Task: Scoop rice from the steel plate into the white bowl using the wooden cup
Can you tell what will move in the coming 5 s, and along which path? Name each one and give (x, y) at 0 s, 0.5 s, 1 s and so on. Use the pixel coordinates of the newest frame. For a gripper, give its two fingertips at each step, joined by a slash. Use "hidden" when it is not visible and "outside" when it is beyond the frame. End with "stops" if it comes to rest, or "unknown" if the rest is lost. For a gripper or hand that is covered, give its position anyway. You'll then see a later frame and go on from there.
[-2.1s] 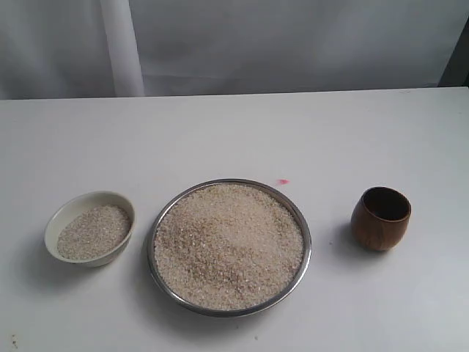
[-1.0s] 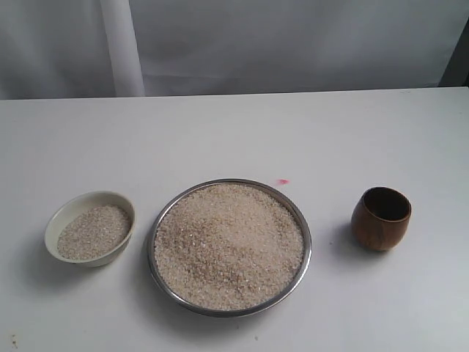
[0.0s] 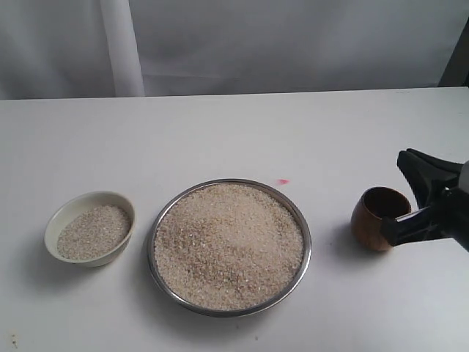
wooden cup: (380, 219) (380, 219) (380, 219) (380, 219) (380, 219) (380, 219) (380, 219) (380, 219) (379, 214) (375, 213) (378, 203)
robot's right gripper: (405, 154)/(405, 154) (399, 222)/(399, 222) (401, 253)/(401, 253) (389, 260)/(414, 250) (371, 264)/(439, 239) (358, 229)/(426, 214) (339, 219)/(401, 207) (333, 216)/(393, 204) (331, 208)/(391, 197) (340, 207)/(384, 199) (341, 216)/(385, 203)

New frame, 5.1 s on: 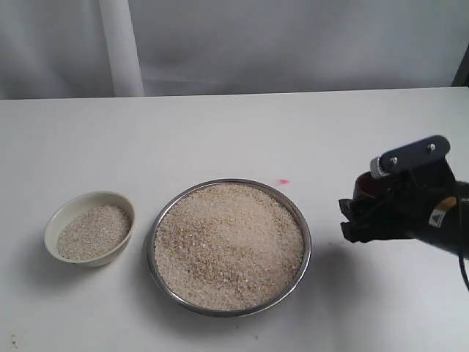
wooden cup: (380, 200) hidden hidden (282, 172) (277, 187) hidden hidden hidden hidden (242, 227) (234, 236)
steel plate of rice: (229, 247) (229, 247) (229, 247) (229, 247) (229, 247) (229, 247) (228, 249) (224, 254) (222, 256) (220, 257) (215, 260)
robot's right gripper: (344, 204)/(390, 186) (320, 153)/(330, 90) (299, 162)/(275, 116) (298, 192)/(270, 153) (289, 202)/(261, 165) (277, 221)/(247, 185) (274, 230)/(243, 194) (268, 249)/(242, 208) (267, 251)/(240, 210) (249, 253)/(224, 210) (230, 272)/(215, 223)

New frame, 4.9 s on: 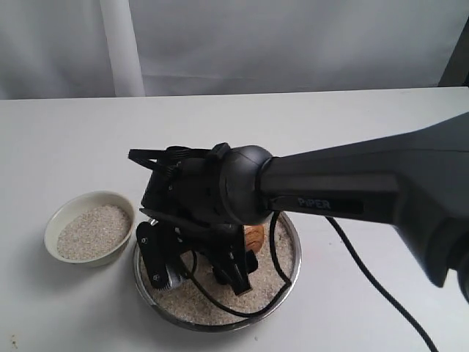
wooden cup: (237, 234) (224, 246) hidden hidden hidden hidden (132, 155) hidden (116, 155) (111, 148) (106, 140)
steel plate of rice: (217, 259) (207, 263) stops
robot's right gripper: (239, 268)/(220, 222) (213, 279)/(210, 228) (195, 268)/(203, 216) (196, 253)/(211, 200) (191, 246)/(206, 192) (134, 188)/(141, 135) (120, 181)/(108, 132) (125, 182)/(103, 137) (123, 180)/(93, 138) (127, 171)/(90, 133) (120, 166)/(75, 134)

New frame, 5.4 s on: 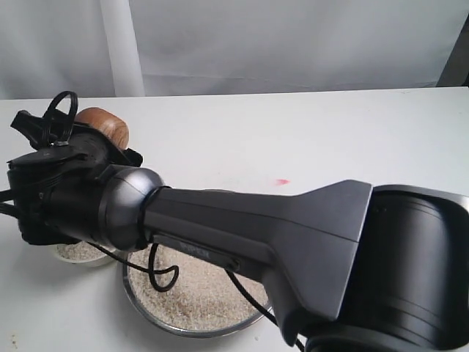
wooden cup: (102, 133) (112, 151) (133, 136) (227, 148) (269, 182) (258, 198) (252, 203) hidden (210, 239) (207, 245) hidden
steel plate of rice: (207, 263) (207, 263) (207, 263) (207, 263) (207, 263) (208, 263) (210, 262) (210, 262) (205, 267) (203, 271) (203, 272)
robot's right gripper: (117, 151)/(66, 125) (120, 162)/(76, 128) (124, 164)/(111, 108) (233, 163)/(216, 113) (273, 204)/(250, 162) (269, 219)/(244, 179) (249, 234)/(223, 195) (234, 249)/(210, 208) (212, 267)/(192, 221) (203, 279)/(191, 229) (190, 274)/(195, 221)

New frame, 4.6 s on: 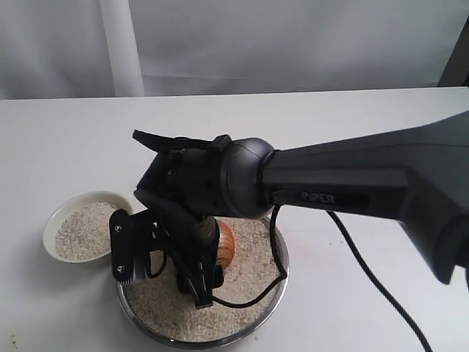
wooden cup: (207, 246) hidden hidden hidden hidden hidden (108, 152) (104, 139) (102, 136) (106, 146) (115, 151)
robot's right gripper: (201, 280)/(192, 229) (185, 268)/(193, 214) (190, 263)/(203, 209) (177, 226)/(182, 170) (127, 186)/(115, 134) (122, 191)/(96, 147) (115, 173)/(78, 133) (114, 157)/(70, 123) (113, 151)/(65, 121) (109, 160)/(57, 135) (123, 169)/(84, 130)

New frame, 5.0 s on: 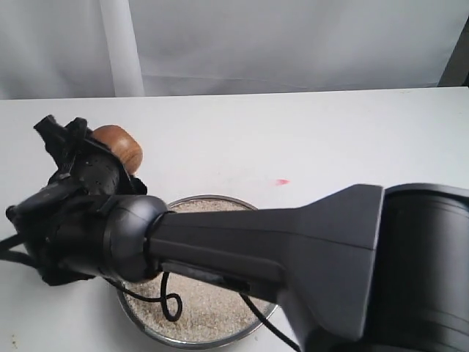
wooden cup: (115, 151) (258, 175) (252, 191) hidden hidden hidden hidden (191, 249) (194, 253) (204, 254) hidden
robot's right gripper: (123, 169)/(84, 130) (239, 173)/(223, 124) (256, 211)/(231, 170) (251, 224)/(226, 185) (227, 246)/(200, 207) (214, 259)/(189, 217) (208, 267)/(184, 223) (187, 281)/(170, 231) (183, 287)/(172, 235) (185, 290)/(184, 234) (188, 275)/(198, 219)

